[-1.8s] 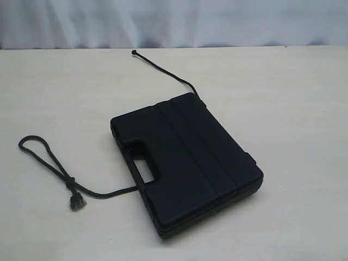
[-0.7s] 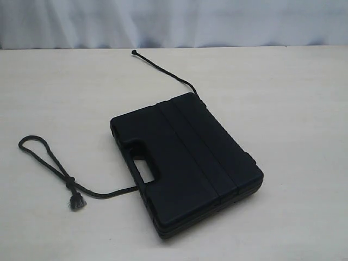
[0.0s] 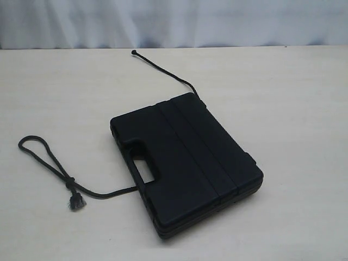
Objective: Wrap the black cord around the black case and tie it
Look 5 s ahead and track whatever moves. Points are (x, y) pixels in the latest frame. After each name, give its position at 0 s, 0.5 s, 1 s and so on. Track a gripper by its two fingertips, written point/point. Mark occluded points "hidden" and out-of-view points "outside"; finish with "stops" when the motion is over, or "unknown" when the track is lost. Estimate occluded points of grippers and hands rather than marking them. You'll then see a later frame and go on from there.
left gripper: outside outside outside outside (96, 98)/(90, 107) (112, 140)/(103, 154) (128, 134)/(122, 159) (144, 131)/(138, 156) (150, 138)/(140, 160) (153, 138)/(142, 159) (157, 140)/(145, 157)

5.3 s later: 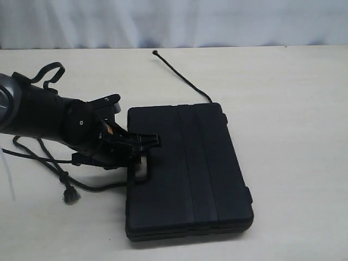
black plastic case: (185, 171) (179, 170) (172, 157) (166, 144) (165, 140) (165, 136) (164, 129) (163, 126) (163, 126) (164, 125) (167, 123)
left gripper: (160, 141)/(147, 156) (156, 135)/(144, 148) (153, 114)/(142, 129) (151, 94)/(140, 110) (151, 87)/(141, 104) (153, 81)/(142, 98) (158, 64)/(146, 83) (159, 59)/(146, 79) (159, 59)/(146, 79) (160, 59)/(147, 79) (164, 55)/(151, 75)
right gripper: outside outside outside outside outside outside (289, 73)/(295, 59) (254, 102)/(258, 91) (220, 134)/(228, 127) (193, 173)/(204, 166) (160, 192)/(177, 184)

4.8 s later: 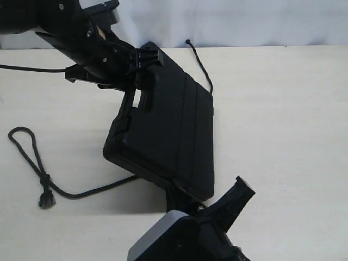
black plastic case: (165, 124) (170, 123) (170, 123) (170, 123) (170, 123) (170, 123) (172, 122) stops
left gripper: (162, 58)/(148, 78) (168, 52)/(153, 72) (168, 51)/(153, 72) (168, 51)/(153, 72) (168, 51)/(153, 72) (168, 51)/(154, 72) (170, 48)/(156, 70) (171, 45)/(157, 69) (171, 43)/(157, 69) (171, 45)/(154, 77) (169, 45)/(162, 74)
right gripper: (168, 188)/(177, 182) (151, 196)/(179, 183) (146, 200)/(186, 164) (137, 200)/(182, 155) (132, 191)/(174, 150) (136, 176)/(180, 139) (144, 162)/(181, 132) (147, 156)/(178, 131) stops

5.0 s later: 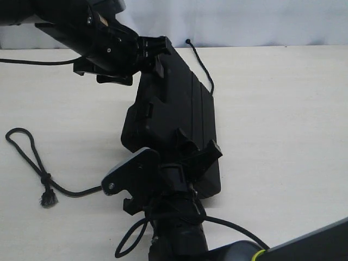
black plastic case: (173, 120) (174, 119) (179, 119) (180, 119) (178, 119) (176, 120) (170, 122) (166, 124) (167, 124) (169, 126) (169, 127)
left gripper: (169, 45)/(162, 74) (145, 12)/(133, 17) (131, 2)/(121, 12) (125, 2)/(116, 15) (124, 3)/(115, 15) (115, 8)/(104, 19) (82, 10)/(65, 22) (62, 24)/(43, 36) (63, 49)/(43, 58) (63, 57)/(43, 64) (38, 68)/(17, 73)
right gripper: (148, 155)/(179, 129) (152, 154)/(182, 129) (162, 153)/(192, 134) (166, 152)/(195, 133) (167, 144)/(196, 126) (171, 136)/(199, 117) (167, 142)/(196, 124) (169, 152)/(201, 133) (171, 155)/(206, 136) (174, 158)/(209, 139) (175, 160)/(210, 141)

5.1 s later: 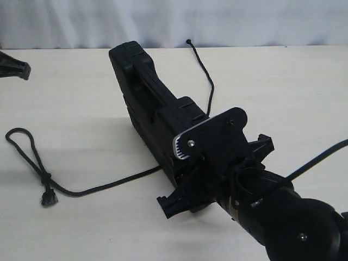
black plastic case: (169, 127) (169, 127) (168, 127) (168, 127) (168, 127) (168, 127) (168, 127) (168, 127) (170, 126) (180, 122) (181, 123)
black cord with loop: (111, 140) (111, 140) (111, 140) (111, 140) (112, 140) (112, 139) (115, 135) (114, 126) (114, 124) (114, 121) (128, 123)
left gripper: (29, 71)/(8, 75) (35, 108)/(7, 130) (54, 139)/(29, 166) (65, 128)/(49, 157) (65, 134)/(49, 165) (69, 137)/(53, 165) (71, 141)/(50, 160) (60, 135)/(47, 141) (56, 139)/(42, 139) (49, 140)/(36, 136) (61, 129)/(56, 133)
right gripper: (175, 160)/(210, 141) (175, 160)/(209, 141) (175, 160)/(209, 141) (175, 160)/(209, 141) (175, 160)/(209, 141) (175, 160)/(209, 141) (175, 160)/(209, 141) (175, 160)/(209, 141) (176, 160)/(211, 141) (184, 156)/(219, 137) (186, 159)/(221, 140)

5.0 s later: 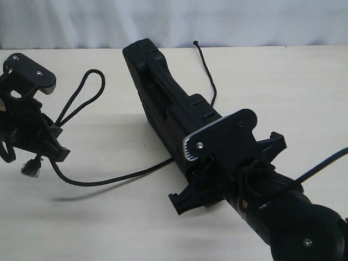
black cord with loop: (128, 123) (133, 120) (143, 132) (150, 136) (155, 131) (159, 125) (164, 121) (169, 115) (174, 115) (176, 111) (176, 110)
left gripper: (61, 129)/(56, 133) (66, 124)/(60, 128) (84, 142)/(82, 148) (98, 145)/(96, 152) (107, 131)/(106, 138) (116, 116)/(114, 122) (125, 107)/(124, 114) (135, 94)/(133, 101) (146, 99)/(144, 106) (154, 90)/(152, 97) (156, 89)/(153, 96)
right gripper: (186, 159)/(221, 140) (190, 152)/(225, 133) (190, 153)/(225, 134) (189, 153)/(224, 134) (188, 154)/(222, 135) stops

